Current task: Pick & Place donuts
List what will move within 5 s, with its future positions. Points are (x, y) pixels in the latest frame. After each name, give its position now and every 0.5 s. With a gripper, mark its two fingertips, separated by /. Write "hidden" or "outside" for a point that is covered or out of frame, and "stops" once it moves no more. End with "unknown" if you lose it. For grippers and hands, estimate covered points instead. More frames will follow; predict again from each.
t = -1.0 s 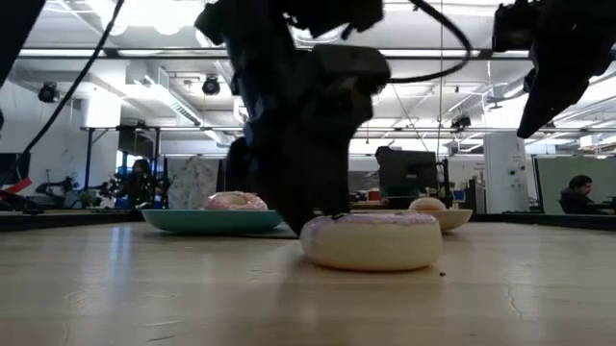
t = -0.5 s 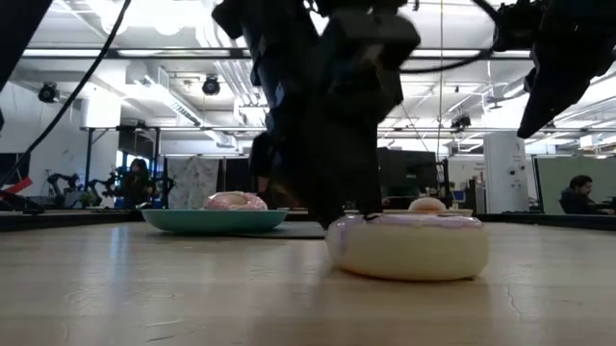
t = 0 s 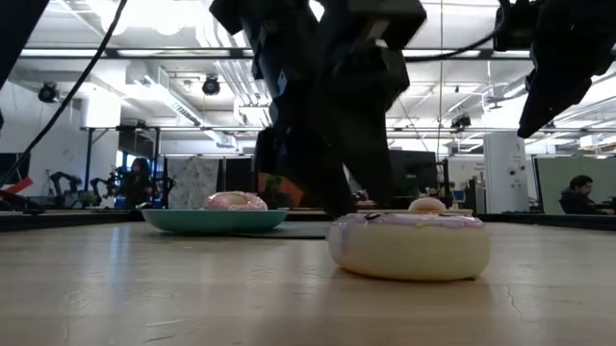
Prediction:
cream donut with lilac icing: (409, 247) (401, 242) (349, 226) (233, 196) (193, 194) (196, 196) stops
robot's left gripper: (351, 225)/(379, 208) (355, 255)/(376, 251) (281, 145)/(281, 145) (189, 168)/(189, 168) (173, 182)/(184, 177) (182, 80)/(192, 61) (181, 77)/(180, 49) (174, 102)/(167, 76) (170, 125)/(164, 104) (168, 124)/(162, 103) (165, 99)/(157, 75)
robot's right gripper: (523, 127)/(521, 135) (523, 127)/(521, 135) (518, 127)/(517, 134) (454, 112)/(460, 126) (406, 129)/(416, 140) (452, 46)/(457, 63) (475, 6)/(472, 29) (486, 55)/(479, 77) (493, 71)/(481, 88) (490, 75)/(480, 92) (485, 74)/(477, 91)

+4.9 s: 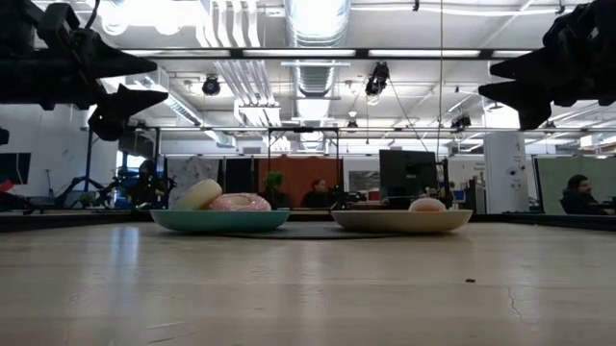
robot's left gripper: (165, 100)/(157, 76) (164, 99)/(157, 76) (162, 105)/(153, 81) (160, 106)/(150, 81) (158, 104)/(146, 79) (158, 110)/(147, 85) (159, 106)/(148, 81) stops
robot's right gripper: (489, 73)/(479, 89) (476, 84)/(472, 98) (474, 90)/(470, 103) (477, 80)/(471, 89) (486, 73)/(474, 81) stops

